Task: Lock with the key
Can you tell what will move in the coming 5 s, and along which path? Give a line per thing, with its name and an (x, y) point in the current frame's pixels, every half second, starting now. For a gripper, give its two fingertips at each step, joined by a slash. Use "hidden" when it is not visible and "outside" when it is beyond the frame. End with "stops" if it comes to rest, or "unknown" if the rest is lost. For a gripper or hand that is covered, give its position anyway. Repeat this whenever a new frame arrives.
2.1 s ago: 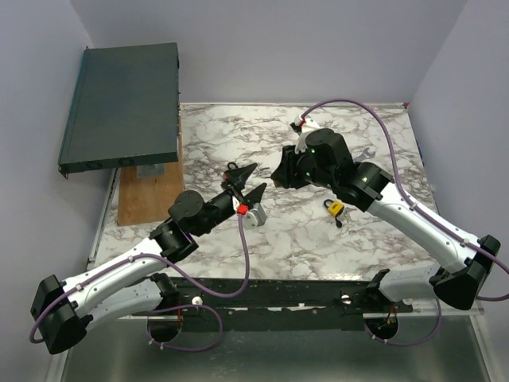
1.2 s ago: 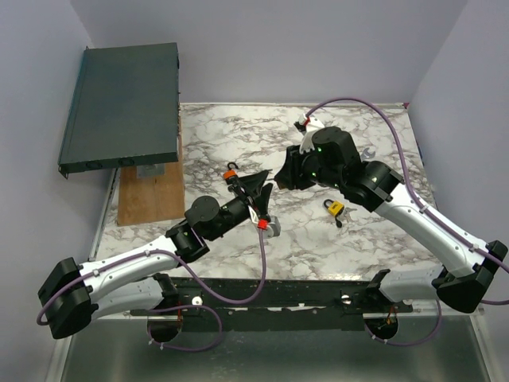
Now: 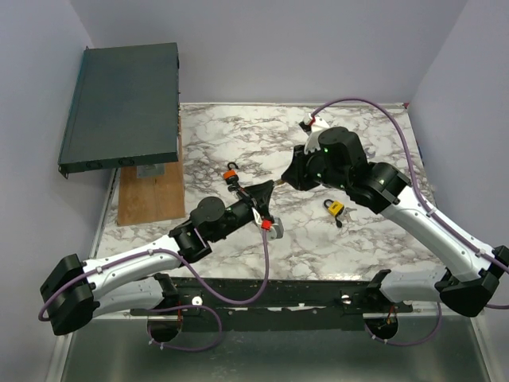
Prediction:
brass padlock: (279, 182) (274, 179) (259, 181) (258, 207) (258, 204) (258, 199) (257, 198) (257, 198) (257, 196) (262, 195) (261, 195)
small silver key: hidden hidden (273, 177) (275, 205) hidden hidden hidden hidden hidden hidden hidden
robot's left gripper: (274, 183)/(274, 184) (269, 178)/(269, 179) (253, 184)/(253, 185) (253, 209)/(253, 209) (252, 205)/(252, 206) (253, 202)/(253, 202) (251, 199)/(251, 199) (251, 199)/(251, 199) (250, 192)/(252, 202) (239, 188)/(242, 201) (246, 189)/(247, 200)
robot's right gripper: (282, 176)/(285, 175) (281, 171)/(299, 162) (274, 188)/(281, 166) (276, 211)/(271, 183) (262, 210)/(258, 193) (256, 204)/(255, 198) (258, 204)/(257, 198) (258, 203)/(258, 198) (259, 197)/(259, 193) (266, 197)/(266, 194) (265, 198)/(265, 194)

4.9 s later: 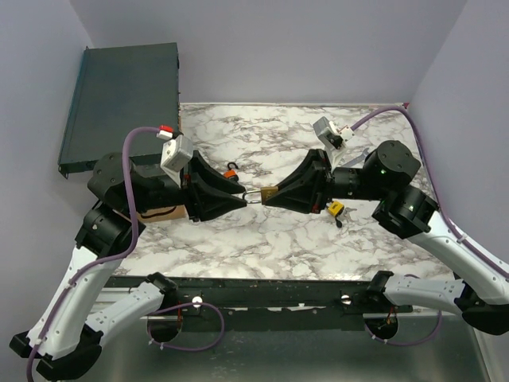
brass padlock: (261, 195) (261, 194) (259, 193) (256, 189) (253, 187) (253, 188) (252, 188) (250, 194) (248, 201) (247, 196) (245, 187)
robot's left gripper: (245, 190)/(247, 200) (248, 194)/(248, 196) (250, 196)/(250, 196) (246, 194)/(246, 195) (246, 187)/(246, 187) (251, 197)/(251, 197) (249, 192)/(249, 193) (255, 187)/(255, 187) (253, 194)/(253, 194) (255, 189)/(255, 189) (249, 179)/(249, 180)
robot's right gripper: (265, 198)/(265, 194) (264, 198)/(264, 194) (262, 197)/(262, 194) (255, 196)/(255, 192) (252, 190)/(252, 187) (253, 194)/(253, 190) (248, 192)/(248, 188) (241, 205)/(241, 202) (244, 208)/(245, 204) (244, 202)/(245, 198) (241, 190)/(241, 186)

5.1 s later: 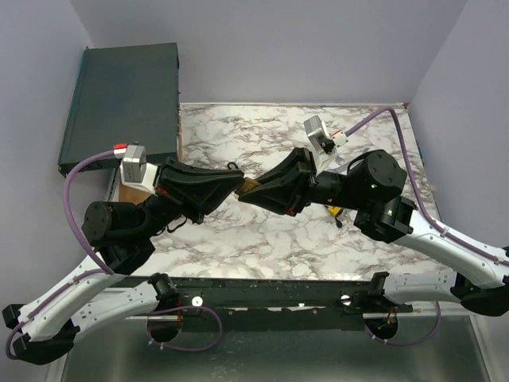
brass padlock: (244, 185) (243, 178) (244, 174) (248, 177) (251, 181) (252, 186) (254, 189) (252, 194) (251, 194) (250, 193) (248, 188)
robot's left gripper: (248, 178)/(248, 178) (246, 171)/(246, 171) (245, 166)/(246, 166) (251, 179)/(254, 188) (242, 190)/(247, 200) (235, 184)/(239, 193) (245, 184)/(247, 186) (243, 189)/(244, 191) stops
robot's right gripper: (239, 188)/(239, 184) (236, 181)/(236, 176) (237, 176)/(237, 171) (244, 184)/(244, 180) (253, 184)/(254, 180) (251, 192)/(252, 188) (252, 195)/(253, 192) (251, 199)/(252, 195) (250, 200)/(251, 197) (248, 199)/(248, 196) (246, 198)/(246, 195)

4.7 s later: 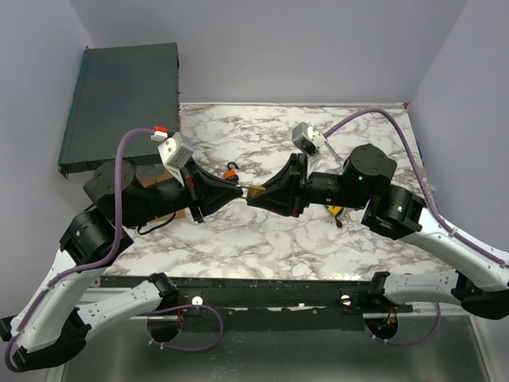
brass padlock: (250, 193) (246, 183) (243, 175) (243, 172) (242, 168) (238, 167) (239, 176) (242, 191) (239, 206) (239, 216) (241, 215)
robot's left gripper: (245, 190)/(245, 190) (243, 182)/(243, 182) (239, 172)/(240, 172) (242, 170)/(242, 170) (243, 167)/(244, 168) (242, 167)/(243, 167) (234, 176)/(234, 176) (226, 181)/(227, 181) (229, 204)/(229, 204) (234, 214)/(234, 215) (236, 213)/(236, 214)
robot's right gripper: (247, 199)/(248, 196) (242, 193)/(243, 190) (236, 181)/(238, 178) (236, 178)/(238, 175) (236, 174)/(238, 171) (233, 172)/(235, 169) (223, 185)/(233, 170) (248, 196)/(264, 165) (253, 215)/(259, 179) (262, 232)/(258, 204) (259, 225)/(258, 210)

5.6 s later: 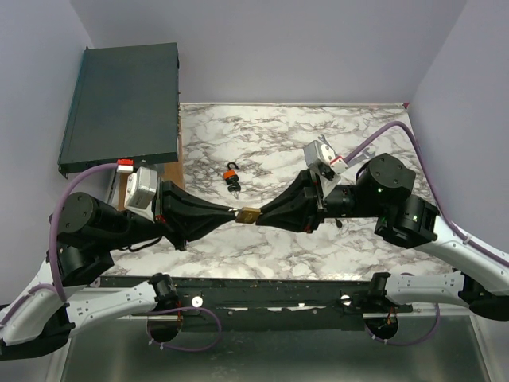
brass padlock: (243, 214) (245, 196) (262, 181) (291, 179) (297, 188) (302, 197) (298, 199) stops
robot's left gripper: (237, 211)/(237, 212) (232, 197)/(232, 198) (265, 164)/(265, 164) (291, 175)/(291, 175) (302, 185)/(302, 185) (300, 189)/(303, 188) (288, 193)/(301, 189) (270, 178)/(292, 176) (258, 183)/(280, 182) (256, 182)/(278, 180) (248, 178)/(270, 176)
robot's right gripper: (256, 218)/(255, 214) (270, 215)/(270, 211) (278, 185)/(280, 184) (317, 187)/(319, 187) (314, 186)/(316, 187) (316, 185)/(318, 186) (317, 185)/(319, 186) (307, 193)/(309, 194) (295, 194)/(297, 194) (292, 195)/(299, 196) (282, 187)/(299, 189)

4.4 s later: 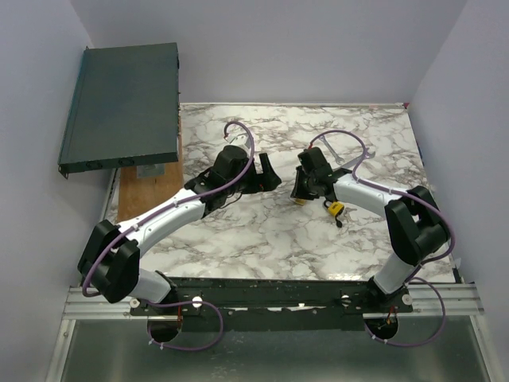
black-headed keys: hidden hidden hidden (235, 189) (236, 191) (246, 201) (267, 217) (284, 225) (293, 222) (293, 220) (287, 223)
robot's left gripper: (257, 182)/(280, 180) (250, 181)/(272, 178) (226, 171)/(250, 171) (207, 173)/(231, 173) (207, 173)/(231, 173) (208, 171)/(231, 173) (220, 149)/(239, 172) (239, 170)/(243, 196) (247, 180)/(248, 198) (249, 187)/(249, 198) (250, 193)/(250, 195)
robot's right gripper: (293, 195)/(297, 195) (286, 191)/(303, 193) (249, 180)/(267, 180) (224, 178)/(244, 173) (223, 181)/(237, 176) (239, 188)/(250, 183) (250, 190)/(258, 182) (266, 214)/(268, 203) (269, 212)/(269, 200) stops

